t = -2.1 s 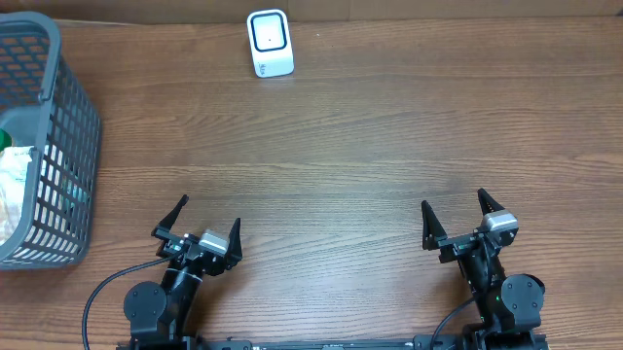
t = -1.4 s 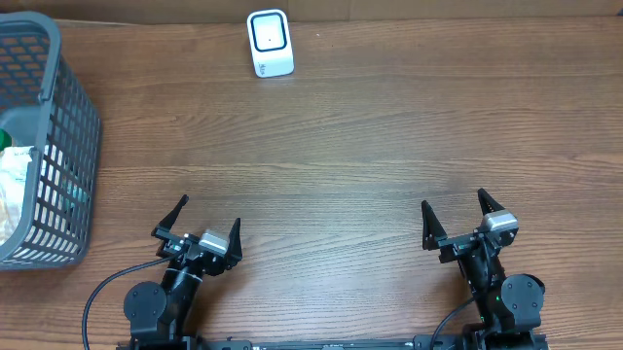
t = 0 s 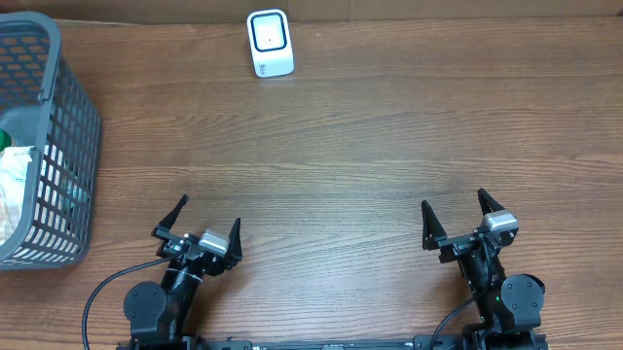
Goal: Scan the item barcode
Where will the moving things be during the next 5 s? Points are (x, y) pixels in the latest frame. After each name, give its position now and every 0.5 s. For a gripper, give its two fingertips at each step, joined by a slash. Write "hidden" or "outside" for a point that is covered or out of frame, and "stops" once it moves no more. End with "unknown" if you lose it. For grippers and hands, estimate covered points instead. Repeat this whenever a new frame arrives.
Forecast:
robot's left gripper: (187, 197)/(236, 218) (187, 197)/(236, 218) (185, 197)/(236, 217) (173, 192)/(229, 208) (165, 158)/(222, 174) (179, 124)/(230, 136) (170, 119)/(218, 114) outside/(19, 72) outside outside/(25, 169) outside/(44, 179)

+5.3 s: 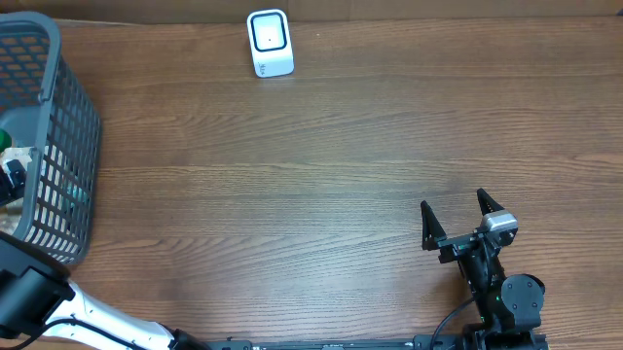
white plastic pouch: (14, 194) (17, 197) (18, 198) (12, 181) (6, 153) (11, 113) (89, 107) (218, 134) (333, 159) (349, 167) (347, 167)
robot's left gripper: outside/(34, 183) (14, 208)/(47, 190) (29, 201)/(38, 194) outside/(8, 177) outside outside (101, 65)/(111, 59) (258, 117)/(268, 112) (325, 159)/(332, 152) (328, 160)/(335, 153) (331, 159)/(338, 152)

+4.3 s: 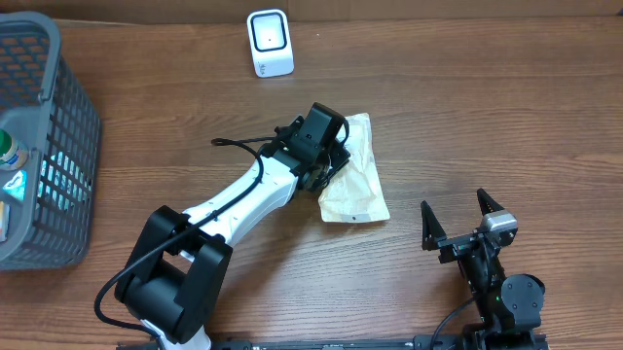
robot's left gripper: (331, 162)/(338, 155) (327, 158)/(334, 151) (321, 168)/(353, 140) (275, 165)/(315, 145) (221, 98)/(274, 91) (42, 104)/(96, 70) outside outside (19, 208)/(43, 182) (44, 199)/(61, 180) (54, 191)/(73, 169)

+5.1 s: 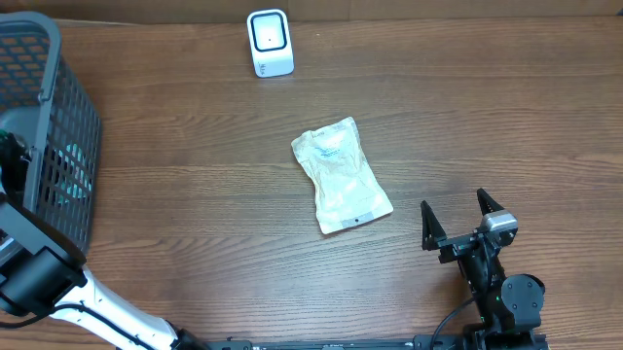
teal wipes pack: (64, 175) (63, 172) (39, 173) (27, 171) (27, 171) hidden (111, 91) (198, 140) (284, 189) stops
robot's left gripper: (56, 193)/(75, 172) (65, 183)/(65, 182) (37, 167)/(37, 167) (25, 164)/(25, 164) (22, 160)/(22, 160) outside (126, 79)/(126, 79) (262, 146)/(262, 146) (268, 184)/(292, 171) (226, 139)/(255, 128) (18, 110)/(59, 77)

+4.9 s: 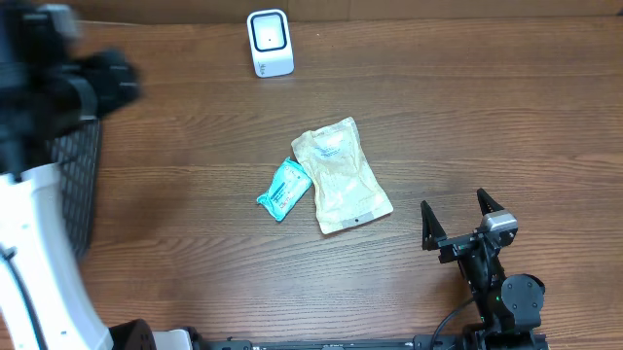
small teal tissue pack: hidden (21, 186) (21, 186) (21, 186) hidden hidden hidden hidden (45, 89) (188, 138) (243, 171)
robot's left gripper: (77, 96)/(119, 72) outside outside (10, 203)/(34, 178) (23, 207)/(46, 185) (24, 205)/(41, 189) (33, 203)/(37, 199) (3, 174)/(6, 172) (13, 114)/(14, 114) (215, 150)/(215, 150) (243, 176)/(243, 176)

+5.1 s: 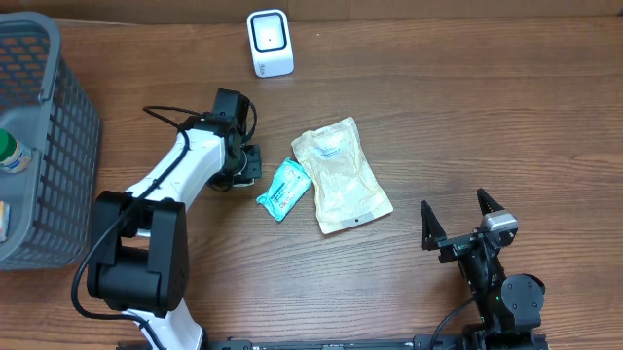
robot's left gripper: (244, 177)/(249, 176) (241, 164)/(261, 160) (110, 98)/(161, 81) outside outside outside outside/(21, 218) outside/(4, 228) outside outside outside

